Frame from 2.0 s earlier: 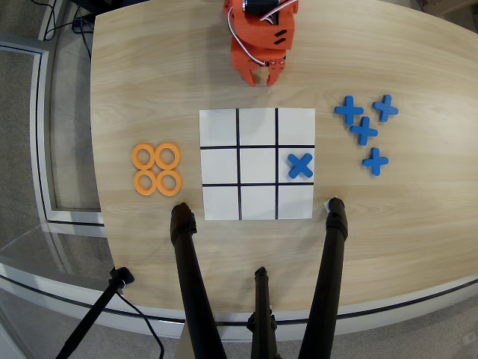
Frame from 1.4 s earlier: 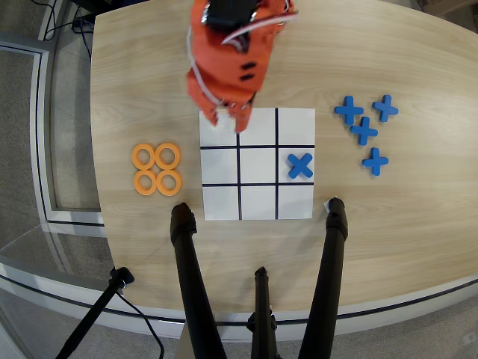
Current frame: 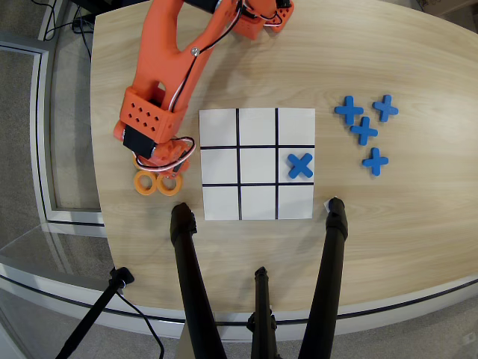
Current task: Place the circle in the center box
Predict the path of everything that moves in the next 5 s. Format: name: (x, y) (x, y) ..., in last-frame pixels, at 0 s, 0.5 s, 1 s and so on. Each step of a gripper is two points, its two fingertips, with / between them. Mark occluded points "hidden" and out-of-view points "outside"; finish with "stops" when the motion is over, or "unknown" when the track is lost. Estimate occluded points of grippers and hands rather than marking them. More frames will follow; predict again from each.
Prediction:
gripper: (172, 155)/(182, 162) (172, 155)/(185, 165) (168, 157)/(182, 167) (170, 156)/(184, 166) (171, 152)/(185, 161) (169, 136)/(183, 146) (167, 118)/(181, 127) (168, 110)/(179, 118) (167, 116)/(175, 122) (174, 107)/(176, 108) (185, 135)/(187, 136)

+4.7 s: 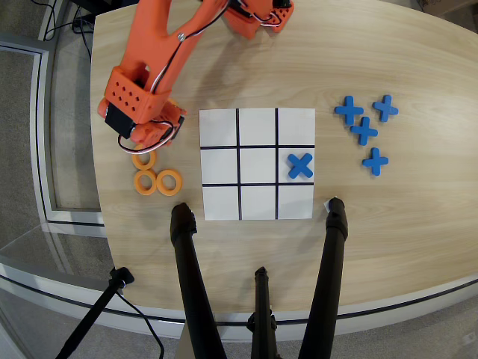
orange ring: (167, 111) hidden (260, 173) hidden hidden (256, 163) (256, 164) hidden (255, 165) stops
gripper: (177, 110)/(179, 112) (217, 145)/(220, 146) (272, 173)/(275, 174) (267, 168)/(270, 168) (264, 166)/(266, 167) (270, 163)/(272, 164) (266, 168)/(269, 169) (265, 167)/(275, 170) (248, 175)/(261, 180) (253, 110)/(268, 113) (257, 87)/(258, 87)

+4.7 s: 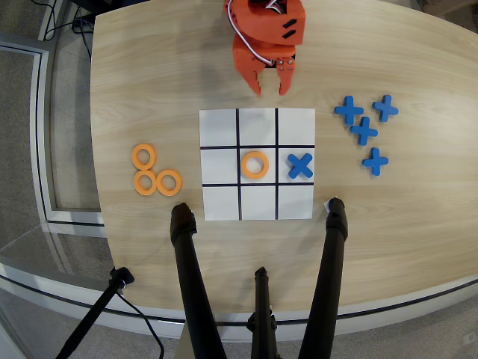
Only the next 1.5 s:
gripper: (262, 92)/(275, 93) (249, 87)/(249, 87) (201, 62)/(201, 62) (185, 17)/(185, 17)

